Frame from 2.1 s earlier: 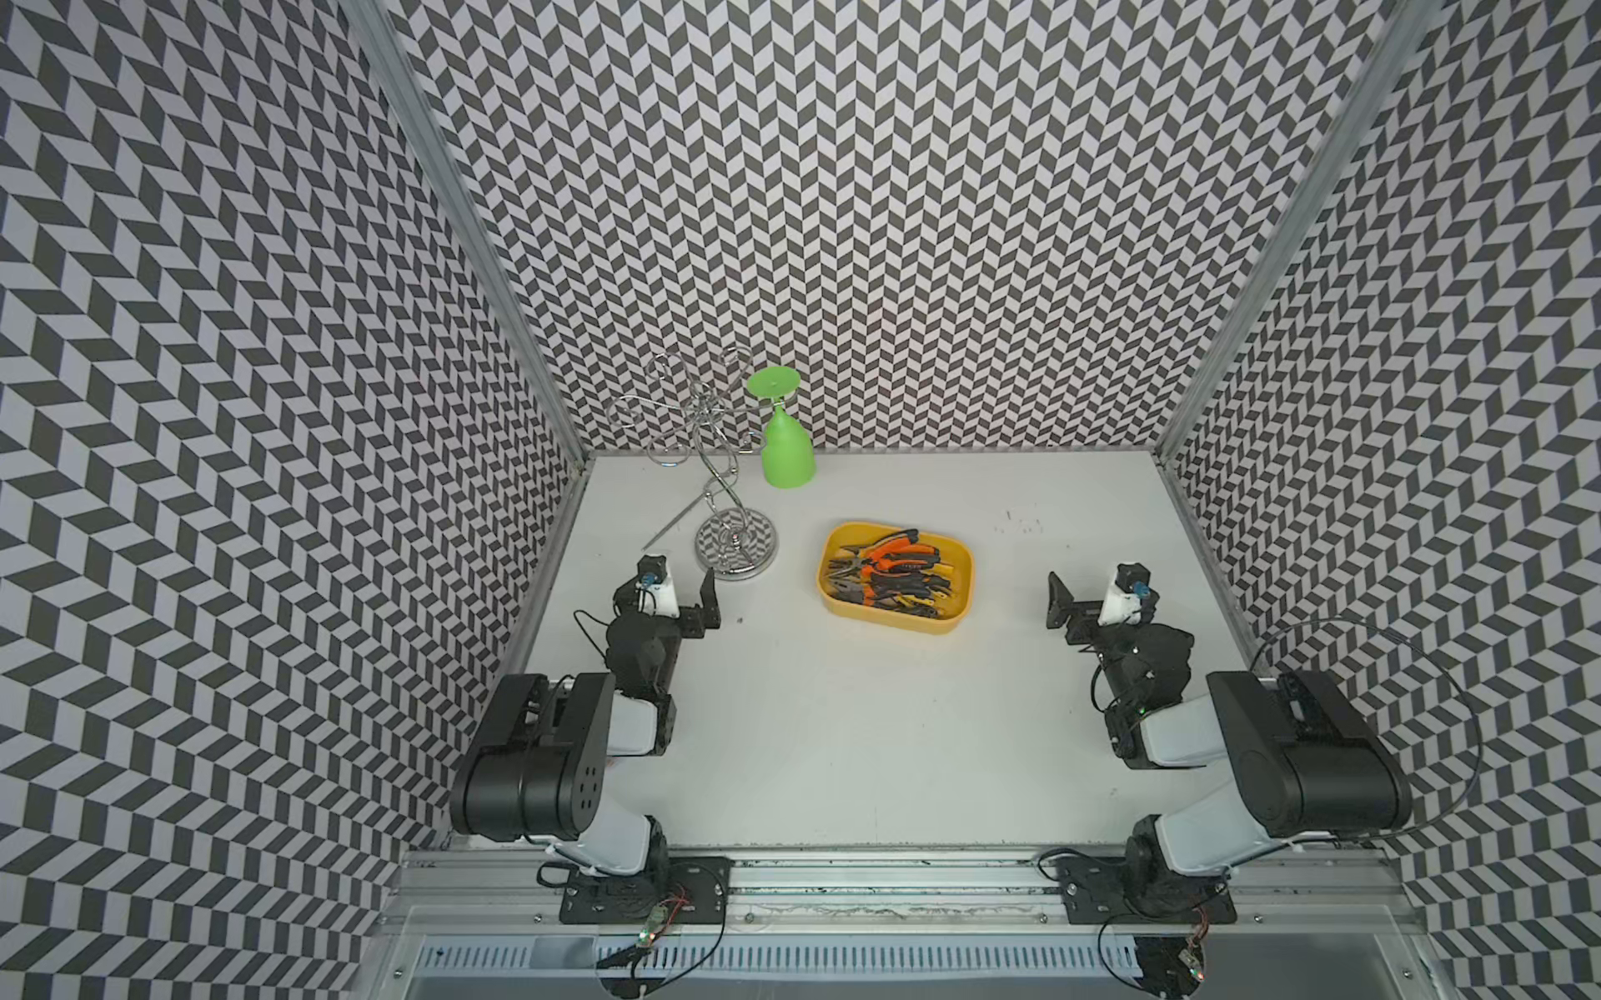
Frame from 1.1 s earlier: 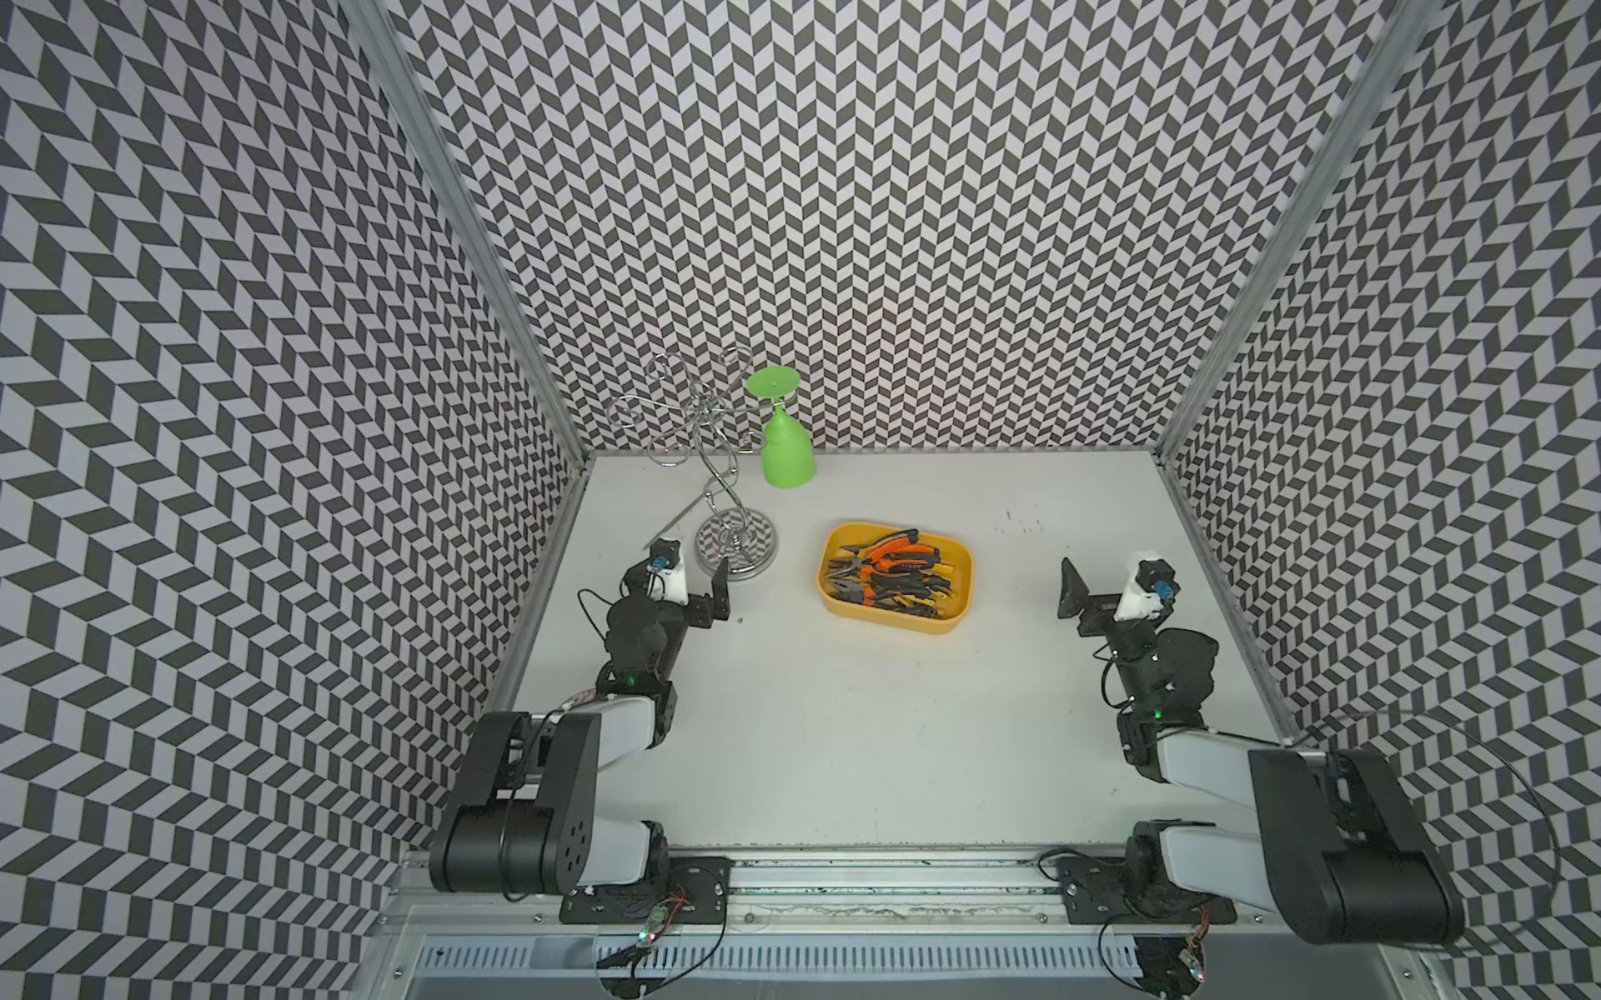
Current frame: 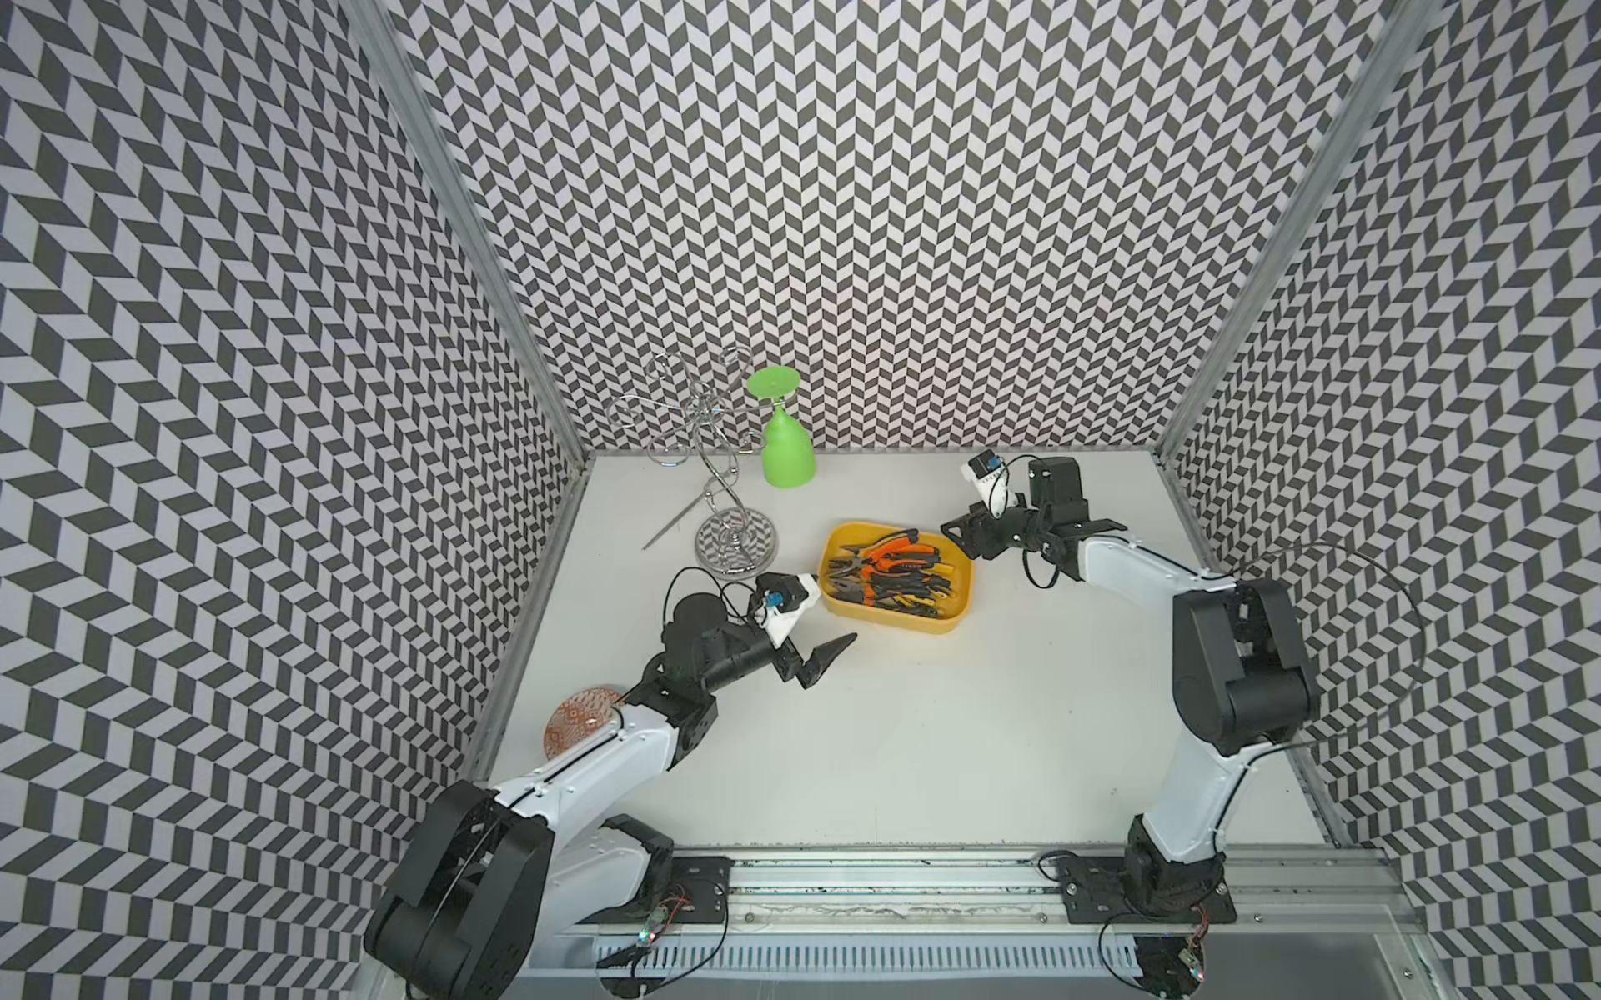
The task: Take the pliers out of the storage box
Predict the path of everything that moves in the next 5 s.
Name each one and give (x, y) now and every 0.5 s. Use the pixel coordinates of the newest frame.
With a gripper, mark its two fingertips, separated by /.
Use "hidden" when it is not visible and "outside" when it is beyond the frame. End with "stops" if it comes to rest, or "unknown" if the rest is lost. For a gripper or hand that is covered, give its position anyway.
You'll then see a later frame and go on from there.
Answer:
robot's left gripper: (818, 580)/(855, 636) (834, 597)/(866, 657) (831, 598)/(864, 656) (831, 599)/(864, 657) (830, 600)/(864, 655) (803, 576)/(853, 609) (792, 577)/(837, 576) (818, 592)/(832, 590) (833, 572)/(837, 571) (834, 566)/(859, 564) (797, 577)/(853, 586)
robot's right gripper: (944, 527)/(971, 510) (929, 527)/(943, 513) (926, 533)/(938, 519) (929, 541)/(938, 530) (933, 546)/(936, 542) (931, 593)/(936, 593) (903, 572)/(949, 571) (924, 563)/(975, 559) (928, 560)/(979, 556) (939, 536)/(989, 537) (904, 531)/(929, 526)

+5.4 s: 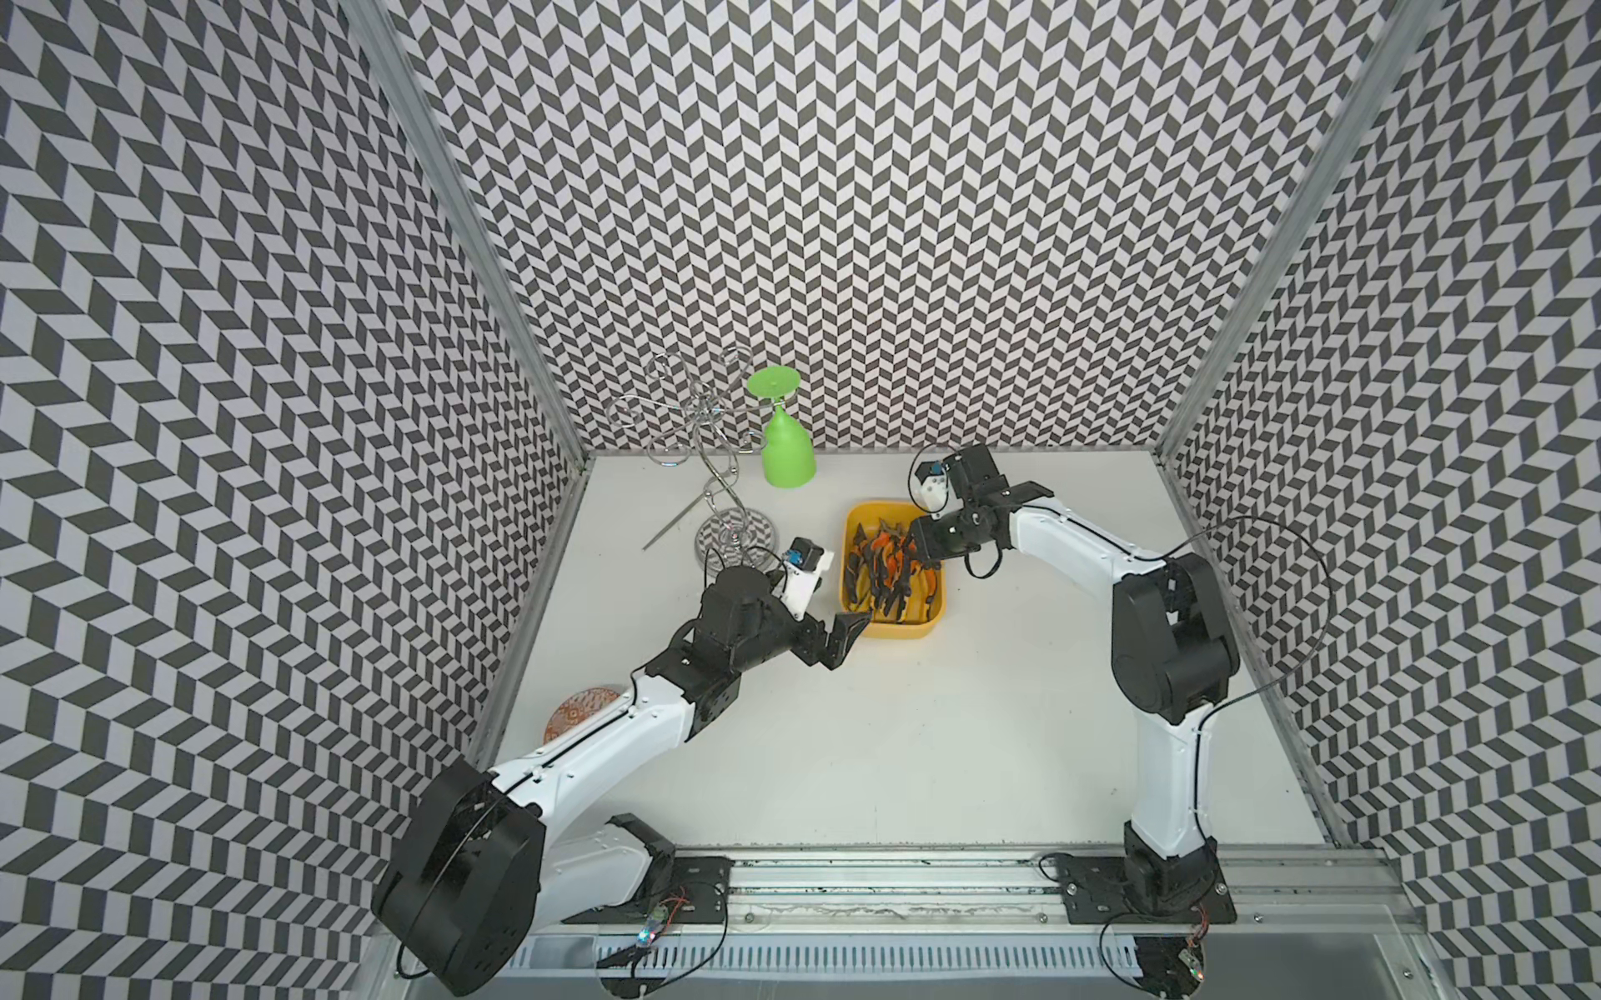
orange needle-nose pliers: (903, 555) (903, 555) (903, 555) (903, 555) (904, 554) (905, 552) (906, 550) (910, 535) (915, 520) stops
robot's left gripper: (821, 582)/(869, 617) (824, 578)/(871, 615) (820, 576)/(869, 612) (821, 577)/(869, 612) (820, 577)/(868, 612) (820, 577)/(868, 612) (818, 573)/(868, 604) (857, 526)/(878, 527) (897, 546)/(900, 546) (889, 522)/(915, 521) (905, 492)/(915, 490)
robot's right gripper: (903, 549)/(920, 546) (899, 545)/(920, 541) (903, 554)/(918, 551) (907, 554)/(925, 553) (910, 570)/(924, 570) (911, 570)/(921, 573) (921, 571)/(928, 571) (939, 541)/(946, 540) (931, 541)/(937, 540) (938, 554)/(944, 553) (941, 558)/(947, 557)

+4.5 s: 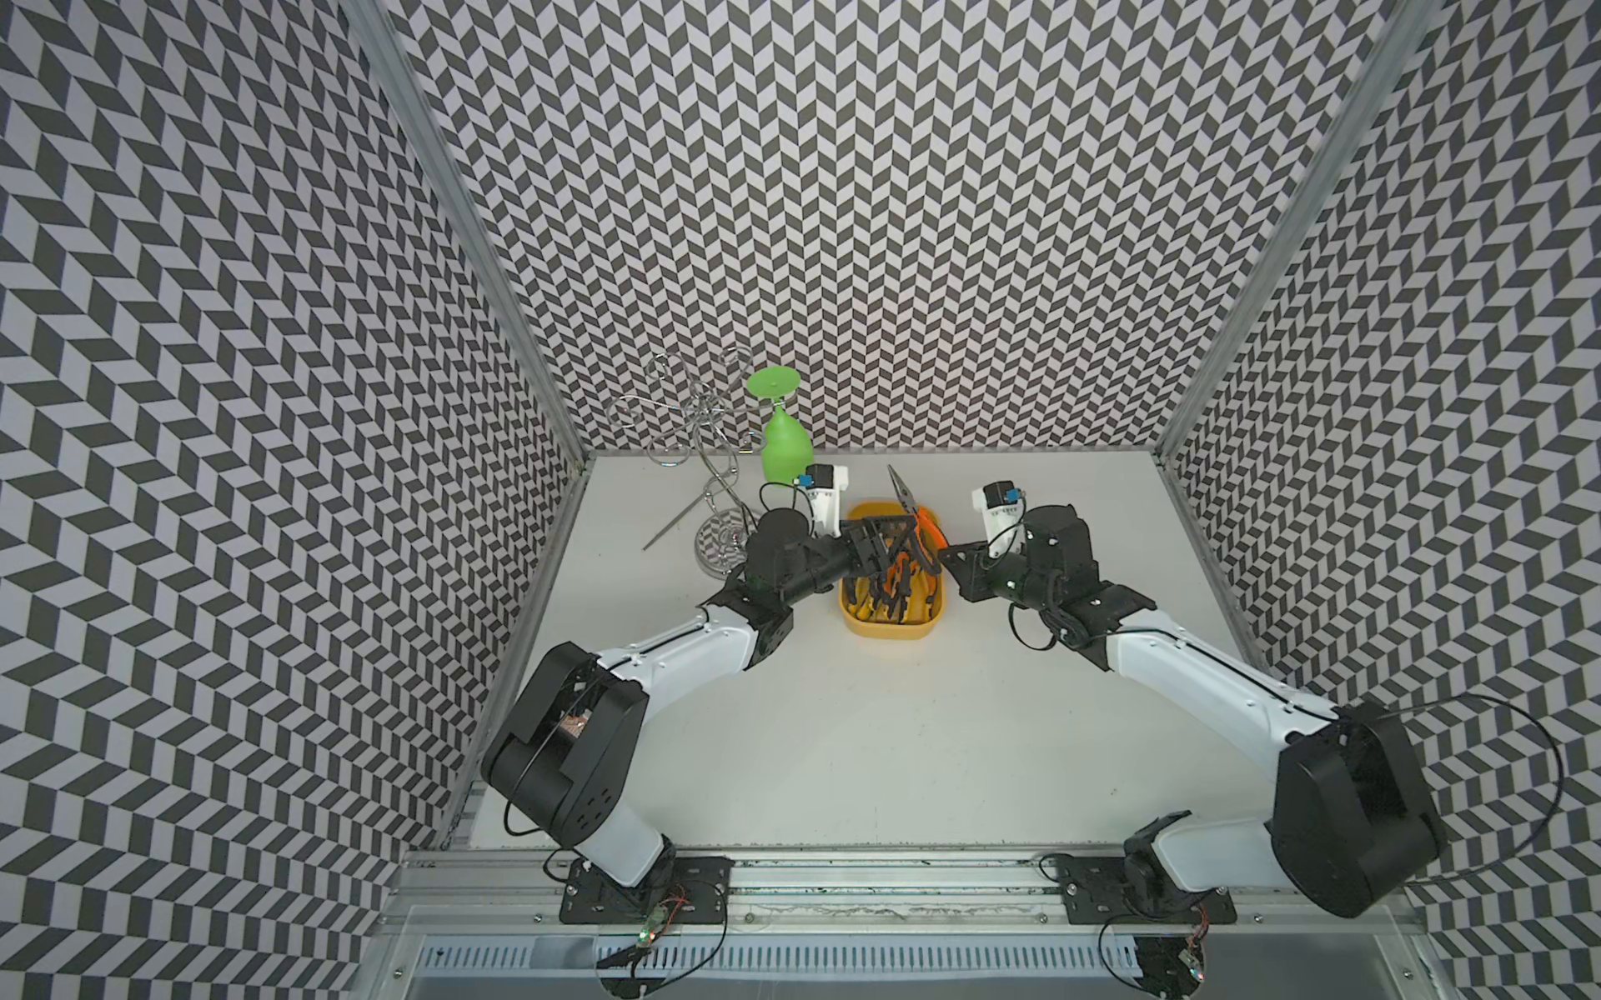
orange needle-nose pliers: (921, 525) (923, 527) (926, 532) (843, 590) (773, 646) (750, 661) stops
robot's left gripper: (889, 522)/(915, 521) (905, 492)/(915, 490) (915, 501)/(918, 501) (852, 533)/(856, 534) (775, 615)/(778, 616) (751, 632)/(755, 631) (739, 629)/(749, 625) (710, 628)/(745, 621) (747, 564)/(796, 587) (786, 563)/(824, 613) (791, 565)/(828, 617)
robot's right gripper: (938, 554)/(944, 553) (941, 558)/(947, 557) (938, 555)/(960, 549) (923, 589)/(966, 556) (876, 626)/(906, 574) (862, 636)/(891, 586) (863, 617)/(899, 570) (891, 565)/(942, 541) (881, 539)/(922, 539) (892, 573)/(916, 576) (905, 579)/(916, 580)

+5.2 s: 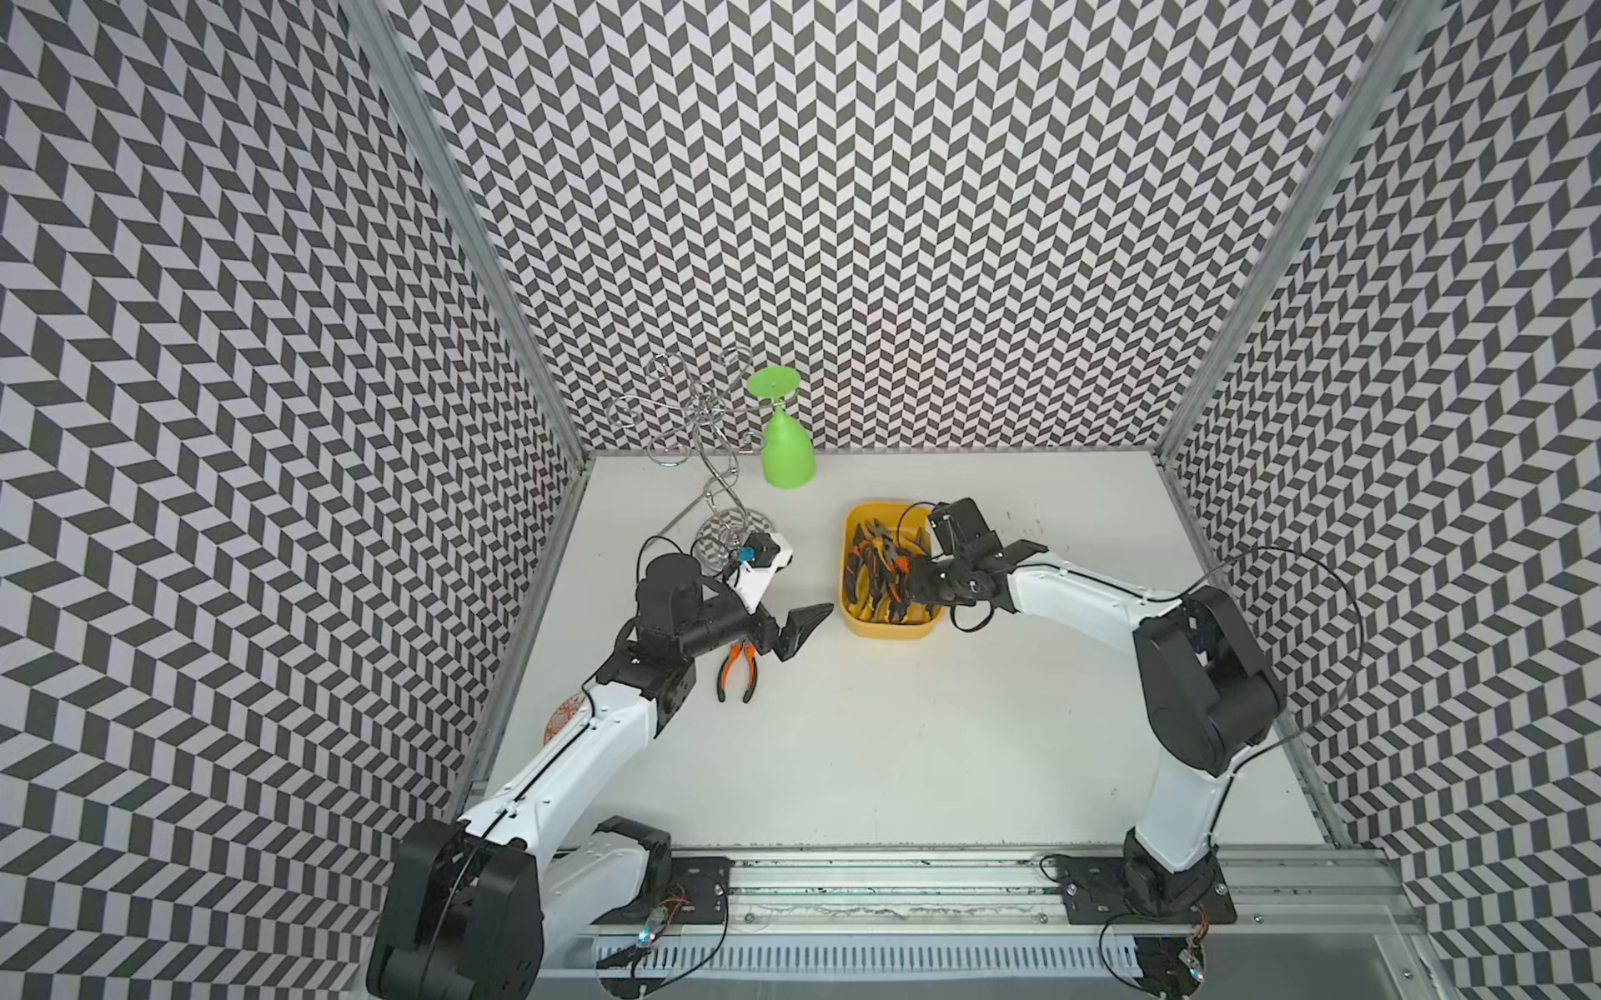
orange combination pliers: (906, 567) (910, 565) (893, 535) (891, 535) (871, 582) (851, 630) (831, 677) (799, 690) stops
robot's left gripper: (792, 559)/(831, 606) (811, 538)/(851, 561) (852, 534)/(873, 536) (881, 546)/(895, 546) (892, 526)/(899, 525) (888, 553)/(894, 553) (839, 660)/(848, 661) (798, 682)/(808, 680) (794, 680)/(810, 677) (770, 669)/(810, 665) (770, 584)/(818, 603)
robot's right gripper: (908, 584)/(919, 585) (931, 574)/(941, 575) (912, 560)/(920, 558) (906, 561)/(913, 558) (901, 561)/(907, 559) (900, 567)/(929, 545) (874, 651)/(896, 593) (870, 674)/(889, 613) (872, 661)/(898, 605) (889, 600)/(935, 563) (865, 551)/(912, 535)

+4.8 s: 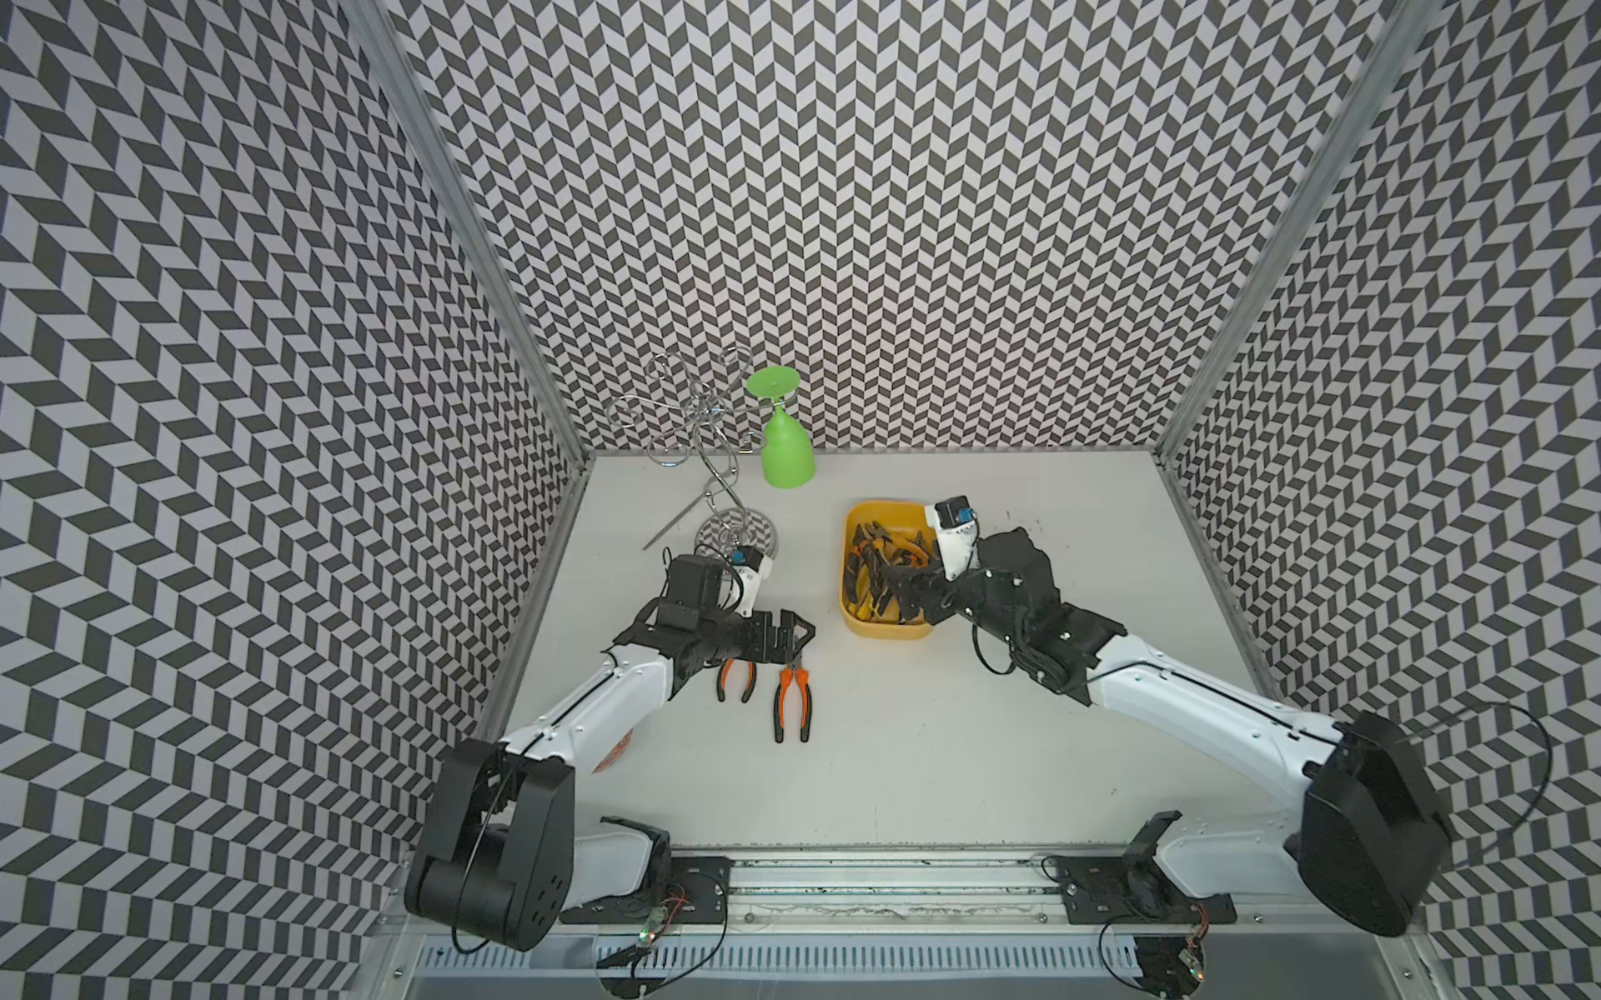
black and orange long-nose pliers: (881, 572) (881, 572) (881, 572) (881, 570) (882, 559) (884, 536) (887, 523) (886, 532) (881, 551) (856, 653) (849, 699)
robot's left gripper: (766, 627)/(813, 632) (772, 574)/(817, 616) (796, 589)/(834, 643) (796, 590)/(835, 641) (795, 581)/(839, 618) (823, 532)/(856, 534) (872, 523)/(883, 519) (889, 514)/(902, 510) (893, 532)/(899, 530) (862, 649)/(868, 648) (855, 695)/(862, 693)
robot's right gripper: (884, 567)/(933, 546) (852, 551)/(891, 541) (876, 566)/(892, 561) (882, 570)/(895, 567) (898, 575)/(905, 573) (911, 561)/(918, 560) (903, 546)/(910, 545) (903, 548)/(910, 546) (897, 554)/(935, 536) (904, 647)/(936, 588) (899, 672)/(922, 607)

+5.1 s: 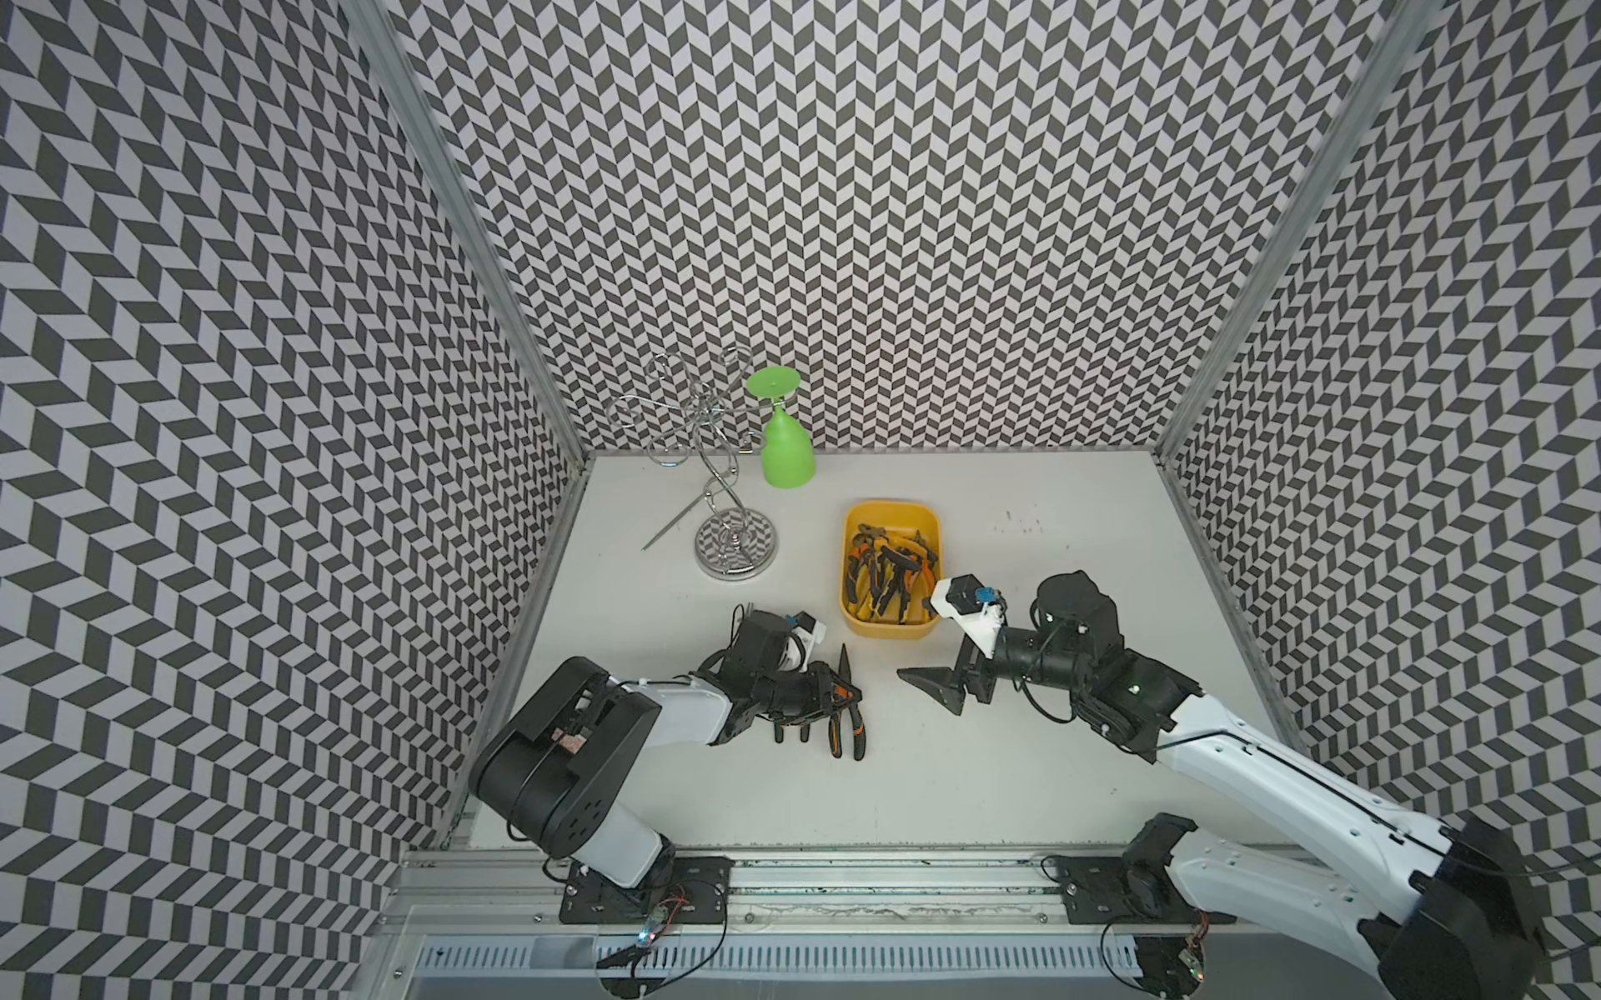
black and orange combination pliers: (886, 575) (886, 575) (886, 575) (886, 575) (886, 575) (889, 574) (894, 573) (914, 572) (935, 579) (944, 588) (946, 590)
robot's left gripper: (853, 701)/(860, 698) (847, 703)/(861, 699) (826, 696)/(860, 688) (813, 631)/(861, 640) (805, 591)/(846, 642) (811, 607)/(843, 668) (800, 594)/(841, 647) (816, 565)/(859, 577) (896, 567)/(926, 568) (941, 572)/(956, 571) (946, 578)/(954, 578)
robot's right gripper: (898, 674)/(922, 608) (899, 669)/(926, 606) (916, 629)/(961, 580) (898, 550)/(951, 529) (863, 567)/(897, 562) (870, 573)/(884, 572) (893, 575)/(903, 575) (926, 594)/(936, 594) (952, 605)/(960, 603) (957, 610)/(965, 607) (951, 617)/(981, 600)

